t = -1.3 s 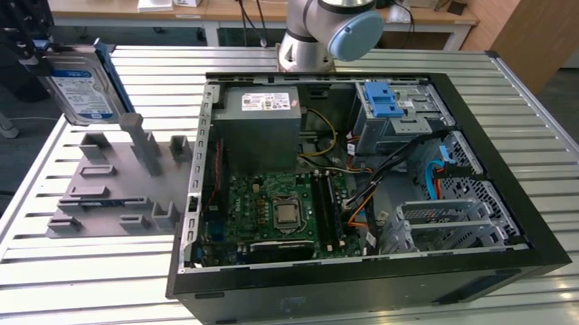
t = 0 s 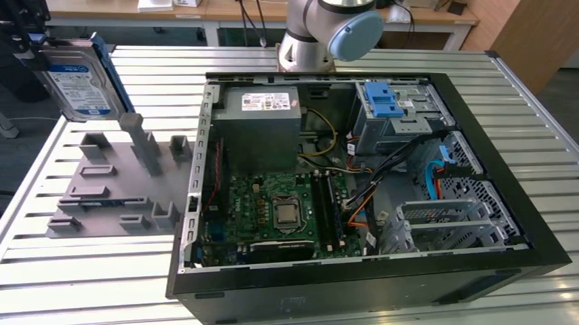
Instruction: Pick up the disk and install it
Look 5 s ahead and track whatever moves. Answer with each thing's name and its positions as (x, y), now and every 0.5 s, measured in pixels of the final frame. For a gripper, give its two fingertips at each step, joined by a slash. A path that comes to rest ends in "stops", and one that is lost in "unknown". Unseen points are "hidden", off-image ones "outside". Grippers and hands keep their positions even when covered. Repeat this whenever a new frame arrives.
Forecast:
hard drive in blue caddy: (81, 80) (80, 79) (79, 77) (78, 76) (78, 75) (77, 73) (76, 71) (75, 69) (74, 67) stops
gripper: (49, 57)/(41, 69) (49, 57)/(41, 68) (48, 56)/(39, 67) (46, 53)/(38, 64) (44, 50)/(36, 62) (43, 48)/(34, 59) (42, 46)/(33, 58) (40, 44)/(32, 56) (39, 42)/(30, 54) (38, 40)/(29, 51) (36, 38)/(27, 49)

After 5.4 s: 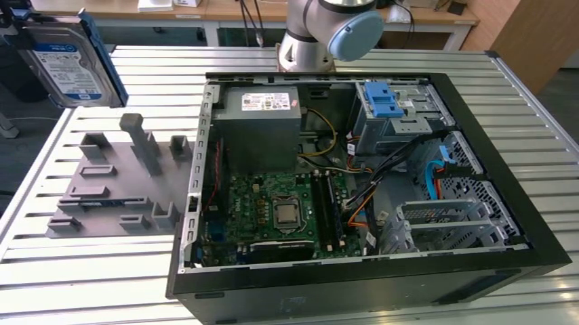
hard drive in blue caddy: (71, 61) (71, 60) (70, 58) (69, 56) (68, 54) (66, 52) (65, 50) (64, 47) (63, 45) (62, 43) (60, 41)
gripper: (35, 36)/(26, 47) (34, 34)/(25, 45) (32, 32)/(23, 43) (31, 30)/(22, 41) (30, 28)/(20, 39) (28, 25)/(19, 36) (27, 23)/(17, 34) (25, 21)/(15, 32) (24, 19)/(14, 29) (22, 16)/(12, 27) (21, 14)/(11, 25)

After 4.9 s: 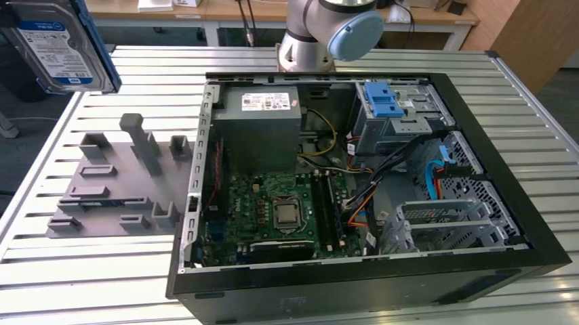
hard drive in blue caddy: (61, 42) (59, 39) (57, 37) (56, 35) (55, 33) (54, 31) (52, 28) (51, 24) (49, 20) (46, 15) (43, 11)
gripper: (21, 15)/(11, 25) (20, 12)/(9, 23) (18, 9)/(8, 20) (17, 8)/(6, 18) (15, 5)/(5, 16) (13, 2)/(3, 13) outside/(0, 10) outside outside outside outside

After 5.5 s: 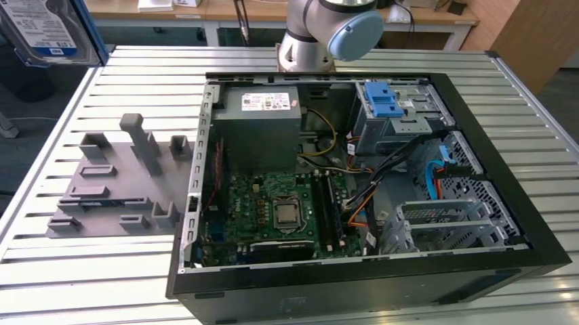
hard drive in blue caddy: (41, 6) (41, 6) (41, 6) (42, 6) (44, 8) (49, 9) (53, 10) (59, 11) (64, 11) (69, 11) (73, 11)

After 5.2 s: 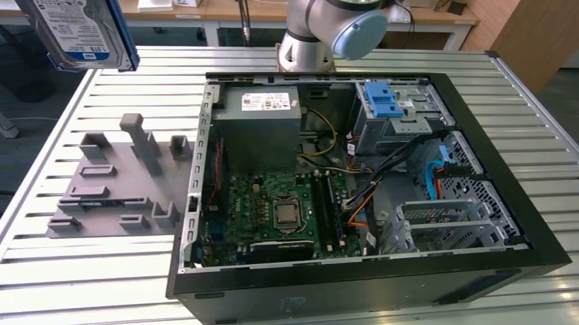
hard drive in blue caddy: (75, 11) (80, 11) (85, 11) (90, 11) (95, 11) (100, 11) (105, 11) (110, 11) (115, 11) (118, 12) (119, 15)

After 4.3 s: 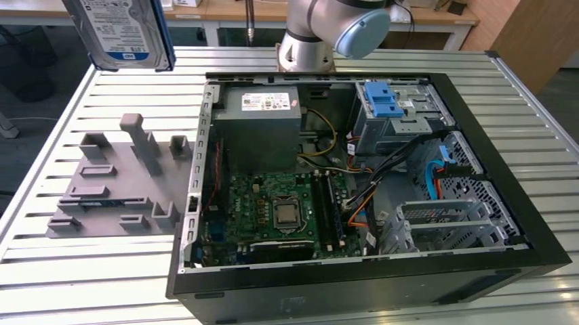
hard drive in blue caddy: (118, 11) (119, 13) (120, 16) (122, 19) (123, 21) (126, 24) (128, 27) (130, 29) (134, 32) (138, 34) (144, 35)
gripper: outside outside outside outside outside outside/(78, 1) outside/(81, 3) outside/(83, 5) outside/(86, 7) outside/(91, 9) outside/(98, 10)

